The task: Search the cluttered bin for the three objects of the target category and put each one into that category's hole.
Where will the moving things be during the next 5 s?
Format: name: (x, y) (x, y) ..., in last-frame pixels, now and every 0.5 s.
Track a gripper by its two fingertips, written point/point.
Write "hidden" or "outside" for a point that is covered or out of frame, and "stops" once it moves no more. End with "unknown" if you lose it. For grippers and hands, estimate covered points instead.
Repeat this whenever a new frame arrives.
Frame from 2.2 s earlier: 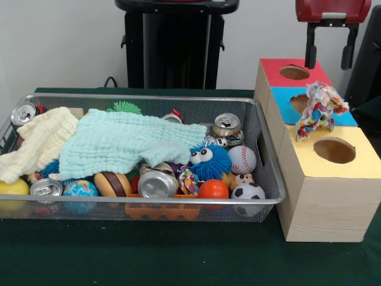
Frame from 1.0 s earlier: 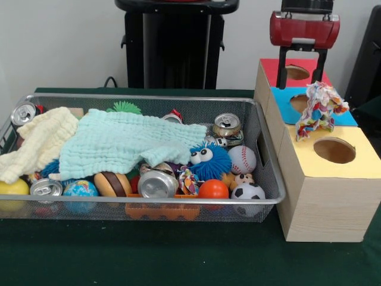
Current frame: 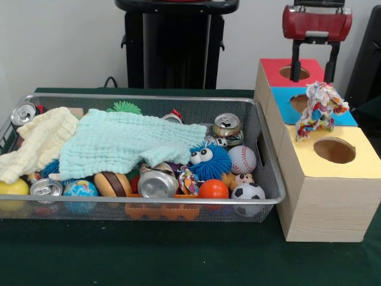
gripper: (319, 82)/(295, 81) (334, 59)/(311, 58) (329, 64)/(306, 63) (328, 79)/(305, 78) (333, 88)/(309, 86) (324, 88)/(317, 88) (320, 89)/(320, 89) (330, 90)/(307, 89) (327, 92)/(302, 90) (330, 93)/(305, 91) (337, 94)/(311, 92)

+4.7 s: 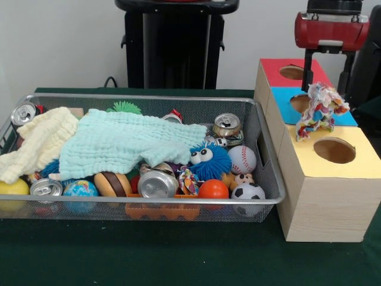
crumpled colorful paper: (320, 110) (324, 114) (331, 125) (341, 140) stops
gripper: (332, 93)/(307, 91) (341, 95)/(314, 93) (354, 103)/(326, 102) (359, 109)/(331, 108) (360, 111)/(331, 110) (359, 113)/(330, 112) (347, 129)/(318, 127) (341, 146)/(311, 144) (331, 149)/(331, 149) (338, 151)/(338, 151) (361, 116)/(361, 116)

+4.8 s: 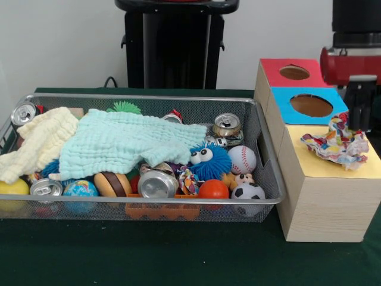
crumpled colorful paper: (341, 140) (341, 140) (341, 140) (341, 140) (341, 140) (341, 140) (341, 141) (338, 142) (332, 140) (332, 139) (334, 141)
gripper: (355, 129)/(355, 129) (380, 75)/(380, 75) (375, 66)/(375, 66) (368, 67)/(368, 67) (361, 78)/(361, 78) (349, 98)/(349, 98) (345, 110)/(345, 110) (327, 125)/(327, 125) (309, 139)/(309, 139) stops

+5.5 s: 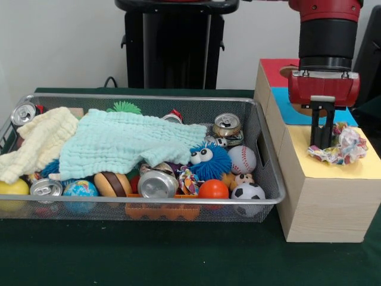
crumpled colorful paper: (339, 145) (344, 145) (348, 145) (347, 146) (347, 148) (348, 146) stops
gripper: (315, 147)/(315, 147) (326, 156)/(326, 156) (331, 162)/(331, 162) (331, 167)/(331, 167) (333, 172)/(333, 172) (332, 165)/(332, 165) (332, 135)/(332, 135) (335, 96)/(335, 96) (337, 88)/(337, 88) (354, 97)/(354, 97) (364, 115)/(364, 115)

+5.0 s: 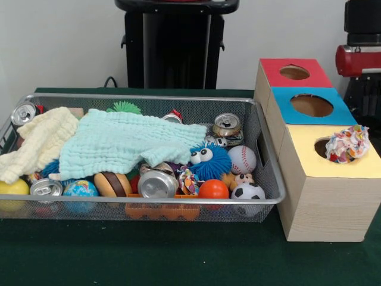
gripper: (364, 115)/(364, 115) (369, 134)/(369, 134) (366, 142)/(366, 142) (366, 148)/(366, 148) (366, 136)/(366, 136) (361, 129)/(361, 129) (351, 123)/(351, 123) (330, 130)/(330, 130) (331, 128)/(331, 128) (349, 96)/(349, 96) (355, 55)/(355, 55)

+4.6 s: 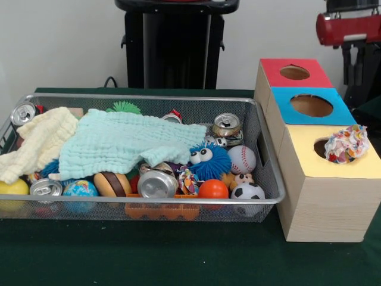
gripper: (350, 86)/(350, 86) (358, 53)/(358, 53) (380, 61)/(380, 61) outside (368, 104)/(368, 104) (356, 121)/(356, 121) (354, 131)/(354, 131) (360, 138)/(360, 138) (347, 154)/(347, 154) (328, 164)/(328, 164) (318, 171)/(318, 171)

